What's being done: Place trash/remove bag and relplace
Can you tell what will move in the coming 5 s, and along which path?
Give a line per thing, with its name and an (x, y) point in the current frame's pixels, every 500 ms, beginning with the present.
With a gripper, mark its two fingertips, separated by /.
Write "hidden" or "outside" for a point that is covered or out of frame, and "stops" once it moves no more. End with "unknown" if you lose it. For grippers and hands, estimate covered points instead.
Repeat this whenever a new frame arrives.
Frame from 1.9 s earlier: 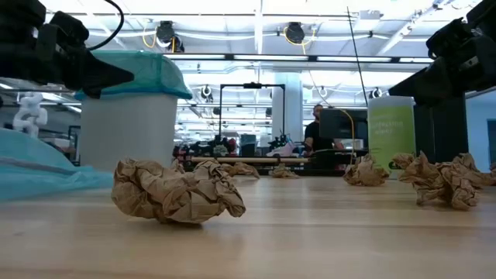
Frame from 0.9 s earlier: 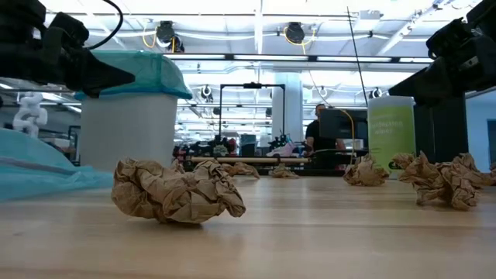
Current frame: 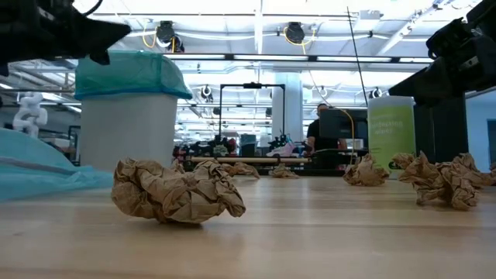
robot's left gripper: (133, 35)/(133, 35) (162, 91)/(162, 91) (163, 140)/(160, 144) (154, 160)/(150, 167) (160, 164)/(158, 170) (186, 144)/(186, 144) (167, 160)/(164, 167) (166, 172)/(164, 176) (177, 161)/(177, 161) (214, 86)/(214, 86) (215, 108)/(216, 108)

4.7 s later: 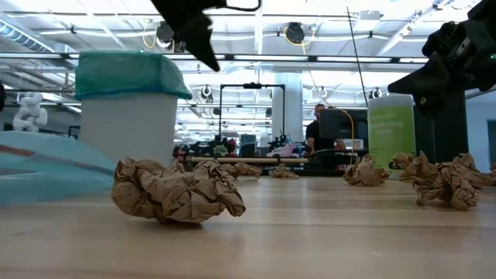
brown cardboard piece: hidden hidden hidden hidden (212, 156) (214, 163) (214, 163) (213, 163) (212, 163) (210, 116) (191, 38)
robot's left gripper: (219, 71)/(219, 71) (211, 139)/(213, 141) (194, 173)/(194, 182) (199, 172)/(199, 172) (221, 77)/(222, 77) (199, 19)/(199, 19) (229, 82)/(233, 81) (219, 134)/(226, 137) (212, 162)/(218, 168) (223, 133)/(223, 133) (191, 20)/(191, 20)
robot's right gripper: (388, 89)/(388, 89) (388, 89)/(388, 89) (388, 89)/(388, 89) (388, 88)/(388, 88) (384, 63)/(384, 63) (384, 57)/(384, 57) (388, 55)/(387, 56) (390, 54)/(385, 64) stops

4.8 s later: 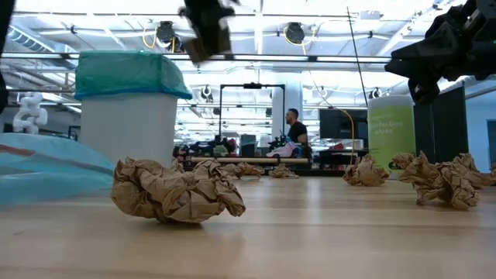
brown cardboard piece: (208, 45) (165, 28) hidden hidden hidden hidden hidden hidden hidden hidden hidden
robot's left gripper: (212, 48)/(212, 49) (172, 35)/(172, 35) (170, 55)/(174, 60) (165, 37)/(171, 41) (207, 11)/(207, 11) (214, 97)/(214, 97) (196, 145)/(197, 146) (201, 171)/(203, 176) (199, 175)/(200, 176) (206, 158)/(206, 158) (221, 98)/(221, 98)
robot's right gripper: (391, 56)/(385, 68) (391, 56)/(385, 68) (391, 57)/(385, 68) (370, 63)/(368, 72) (323, 57)/(324, 62) (321, 70)/(324, 74) (319, 81)/(322, 84) (318, 89)/(322, 91) (317, 85)/(320, 88) stops

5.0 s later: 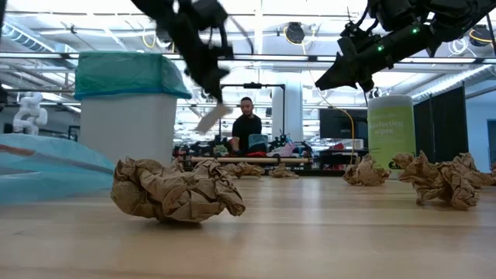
flat cardboard strip: (212, 118) (187, 41) hidden hidden hidden hidden hidden hidden hidden hidden hidden
white bin with teal liner: (130, 113) (130, 113) (130, 113) (133, 111) (158, 108) (178, 109) (194, 109) (204, 108) stops
long crumpled brown paper: (243, 170) (243, 170) (243, 170) (243, 170) (243, 170) (246, 170) (254, 170) (263, 170) stops
robot's left gripper: (221, 98)/(221, 98) (191, 25)/(191, 25) (155, 52)/(155, 52) (171, 86)/(171, 86) (203, 76)/(203, 76) (228, 83)/(228, 83) (234, 73)/(234, 73) (247, 63)/(248, 62) (245, 59)/(247, 56) (235, 36)/(237, 33) (212, 29)/(212, 29)
robot's right gripper: (316, 84)/(320, 87) (313, 76)/(316, 80) (312, 76)/(316, 80) (313, 78)/(316, 82) (312, 77)/(315, 81) (312, 75)/(314, 80) (310, 70)/(312, 76) (310, 70)/(312, 76) (310, 69)/(313, 77) (309, 76)/(313, 85) (297, 118)/(304, 123)

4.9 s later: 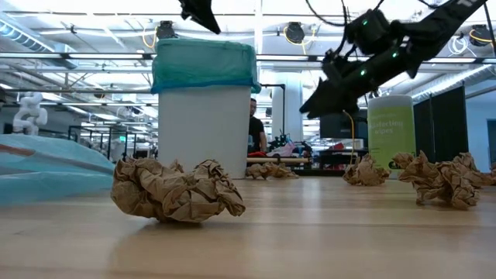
long crumpled brown paper: (264, 170) (264, 170) (263, 167) (272, 169) (286, 143) (293, 110) (273, 73) (252, 36) (236, 16) (226, 22) (217, 29)
robot's left gripper: (215, 32)/(216, 32) (210, 29)/(210, 29) (207, 42)/(207, 42) (206, 39)/(206, 39) (205, 27)/(205, 27) (199, 22)/(199, 22) (198, 23)/(198, 23) (198, 23)/(198, 23) (199, 23)/(199, 23) (198, 23)/(198, 23) (199, 32)/(199, 32)
robot's right gripper: (300, 111)/(307, 117) (280, 147)/(290, 150) (273, 174)/(281, 172) (283, 177)/(284, 177) (304, 152)/(305, 152) (310, 115)/(310, 115) (288, 57)/(288, 57) (261, 21)/(261, 21) (240, 40)/(241, 40) (225, 41)/(227, 43) (222, 39)/(227, 44)

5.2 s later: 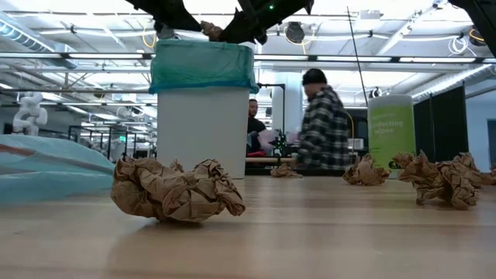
white bin with teal liner: (202, 108) (202, 108) (202, 108) (202, 108) (202, 108) (202, 108) (202, 108) (200, 108) (202, 108) (210, 110) (213, 109)
small crumpled brown paper: (285, 172) (285, 172) (285, 172) (285, 172) (285, 171) (285, 170) (286, 161) (293, 117) (293, 47) (279, 18) (244, 16)
robot's left gripper: (200, 29)/(200, 29) (193, 22)/(196, 21) (187, 21)/(190, 19) (187, 22)/(190, 19) (187, 21)/(190, 19) (187, 23)/(189, 20) (186, 23)/(189, 21) (170, 39)/(173, 39) (166, 64)/(166, 64) (195, 66)/(195, 66) (198, 42)/(198, 42)
robot's right gripper: (222, 38)/(228, 44) (222, 38)/(229, 45) (263, 46)/(269, 47) (291, 103)/(294, 107) (284, 141)/(287, 141) (282, 156)/(289, 157) (287, 174)/(290, 174) (294, 127)/(294, 127) (294, 44)/(294, 44) (281, 18)/(281, 18) (243, 14)/(243, 14)

